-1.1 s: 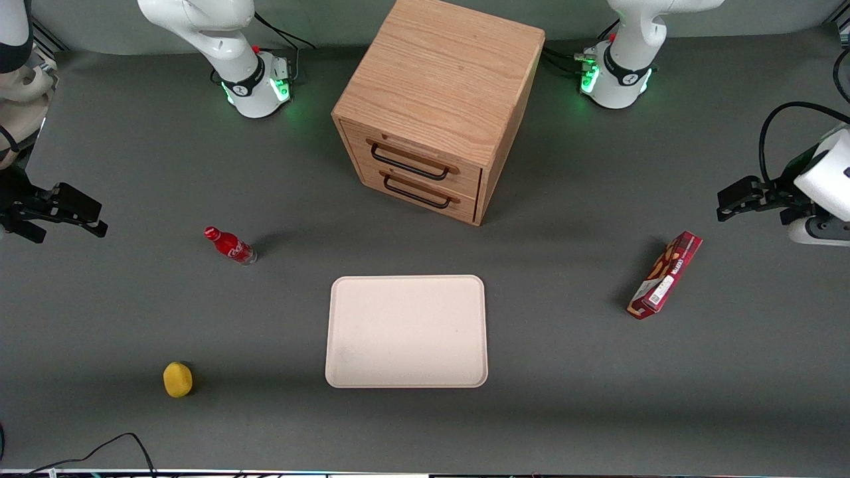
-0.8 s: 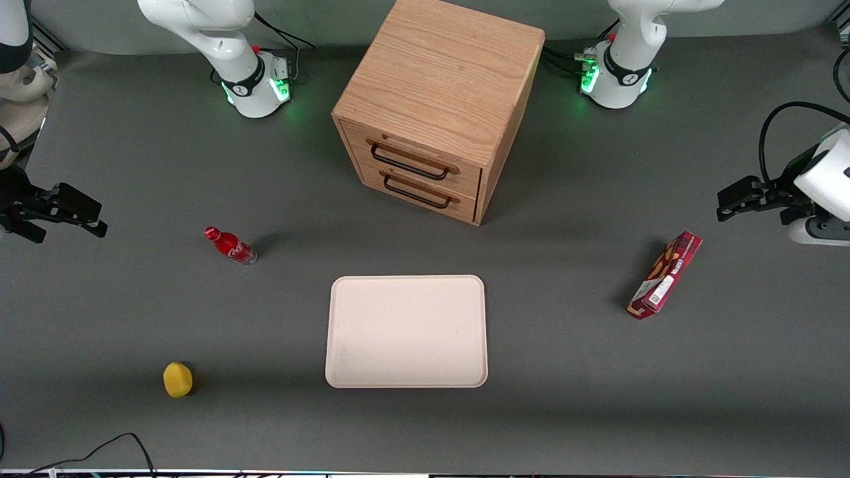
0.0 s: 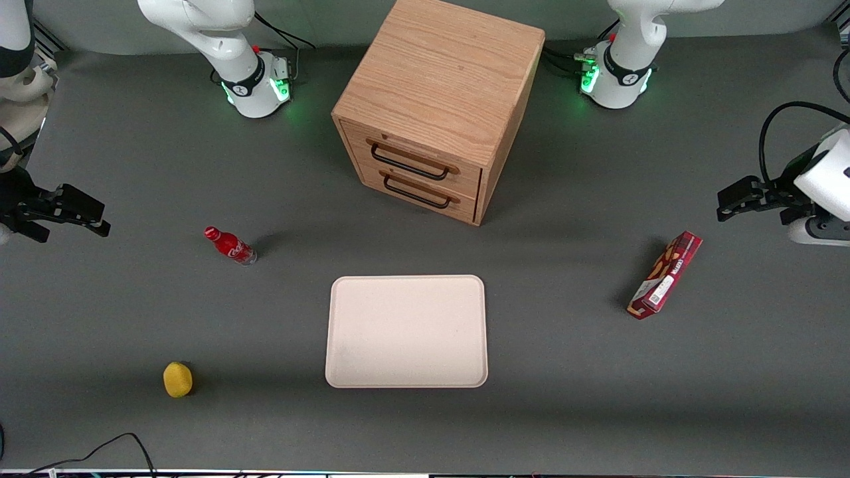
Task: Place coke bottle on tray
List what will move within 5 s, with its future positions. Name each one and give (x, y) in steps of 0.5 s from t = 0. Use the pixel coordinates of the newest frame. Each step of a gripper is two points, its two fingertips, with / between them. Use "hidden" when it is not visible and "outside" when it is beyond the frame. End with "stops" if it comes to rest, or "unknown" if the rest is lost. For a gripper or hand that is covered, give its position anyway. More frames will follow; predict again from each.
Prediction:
red coke bottle: (232, 247) (232, 247) (232, 247) (232, 247) (232, 247) (233, 247) (242, 251) (279, 286) (316, 321) (337, 348) (341, 351)
gripper: (50, 238)/(106, 232) (53, 239)/(108, 234) (95, 252)/(144, 247) (164, 264)/(204, 259) (190, 244)/(224, 239) (206, 239)/(219, 237) (216, 243)/(229, 241) (254, 291)/(268, 289) (307, 321)/(322, 319) (316, 339)/(330, 338) (321, 342)/(335, 341)

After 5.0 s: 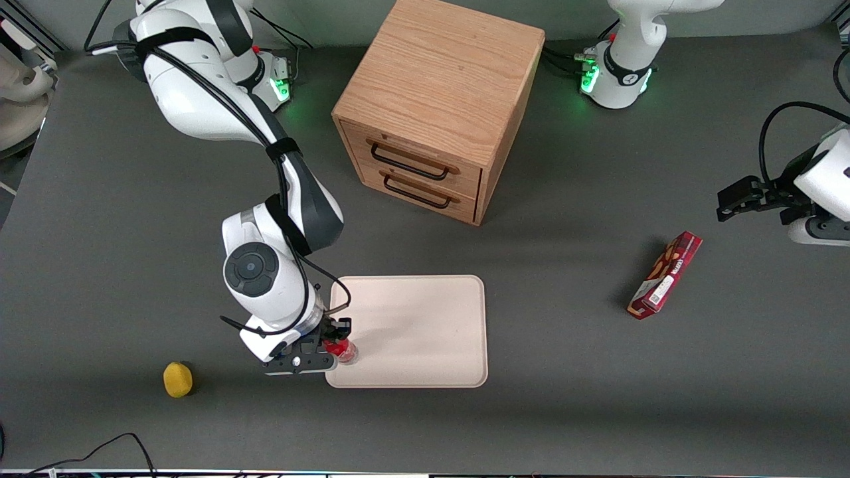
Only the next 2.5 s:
gripper: (321, 342)/(335, 341) (305, 343)/(342, 340) (226, 310)/(276, 313) (131, 268)/(182, 270) (70, 251)/(119, 255) (62, 246)/(113, 250)

